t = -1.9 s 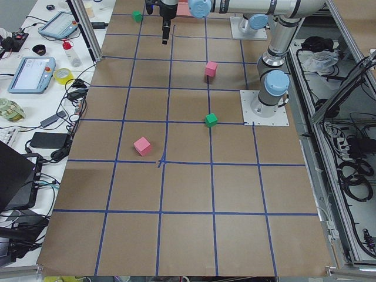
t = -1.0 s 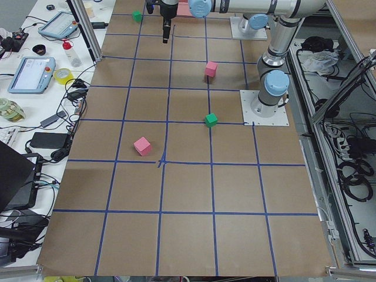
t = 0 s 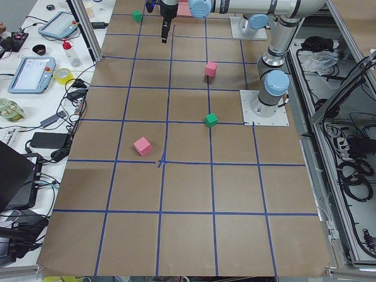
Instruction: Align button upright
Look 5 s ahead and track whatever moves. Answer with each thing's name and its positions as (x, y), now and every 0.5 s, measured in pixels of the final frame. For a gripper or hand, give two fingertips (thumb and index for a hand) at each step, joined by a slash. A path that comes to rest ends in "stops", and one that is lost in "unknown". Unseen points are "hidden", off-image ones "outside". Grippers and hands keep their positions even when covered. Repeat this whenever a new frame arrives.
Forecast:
operator's hand: (4, 31)/(6, 28) (5, 33)/(9, 31) (6, 35)/(12, 33) stops
robot's right gripper: outside outside outside outside outside (177, 5)/outside (179, 7)/outside (182, 8)/(184, 1) (184, 10)/(185, 5) (184, 6)/(185, 3) outside

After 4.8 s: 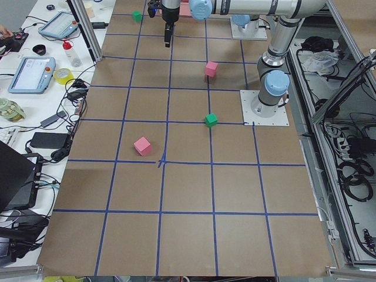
yellow-capped push button: hidden hidden hidden hidden (154, 46) (155, 51) (155, 57) (155, 62) stops
robot's left gripper: (168, 48)/(170, 36) (168, 48)/(170, 36) (168, 48)/(170, 36) (167, 47)/(169, 36) (167, 47)/(169, 36) (167, 47)/(169, 35) (167, 47)/(169, 36) (168, 48)/(170, 37) (169, 49)/(170, 38) (166, 50)/(168, 39) (166, 55)/(168, 45)
robot's right gripper: (182, 2)/outside outside outside (162, 23)/(163, 20) (159, 50)/(161, 47) (158, 62)/(160, 59) (159, 64)/(161, 61) (159, 62)/(163, 56) (160, 49)/(163, 42) (165, 18)/(167, 12) (173, 2)/outside

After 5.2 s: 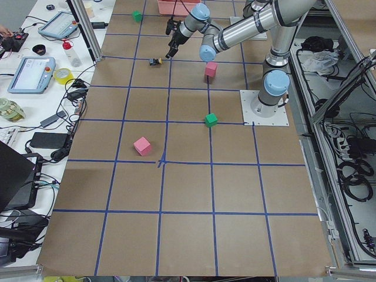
operator's hand: (7, 37)/(13, 35) (7, 37)/(13, 35) (7, 37)/(13, 35) (6, 38)/(12, 36) (7, 38)/(12, 36) (8, 37)/(13, 36) (7, 38)/(12, 36) (6, 38)/(12, 36) (12, 33)/(17, 33) (16, 30)/(21, 30) (16, 30)/(21, 30)
robot's left gripper: (167, 58)/(169, 47) (165, 62)/(168, 51) (165, 65)/(166, 55) (161, 64)/(162, 55) (160, 63)/(161, 55) (159, 65)/(160, 57) (158, 65)/(159, 57) (158, 65)/(158, 59) (157, 65)/(157, 61) (156, 62)/(156, 58) (157, 61)/(157, 57)

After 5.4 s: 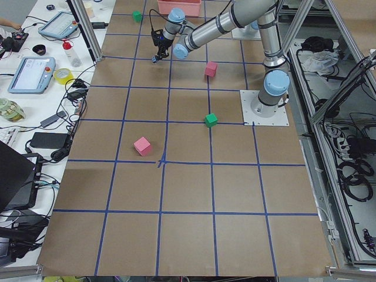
yellow-capped push button: (156, 58) hidden hidden hidden hidden hidden hidden hidden hidden hidden (168, 56)
robot's left gripper: (160, 60)/(159, 56) (163, 53)/(160, 49) (166, 48)/(161, 46) (166, 49)/(162, 48) (168, 51)/(163, 51) (170, 53)/(166, 53) (172, 56)/(164, 56) (171, 54)/(157, 53) (165, 63)/(154, 54) (159, 69)/(157, 57) (157, 50)/(159, 39)

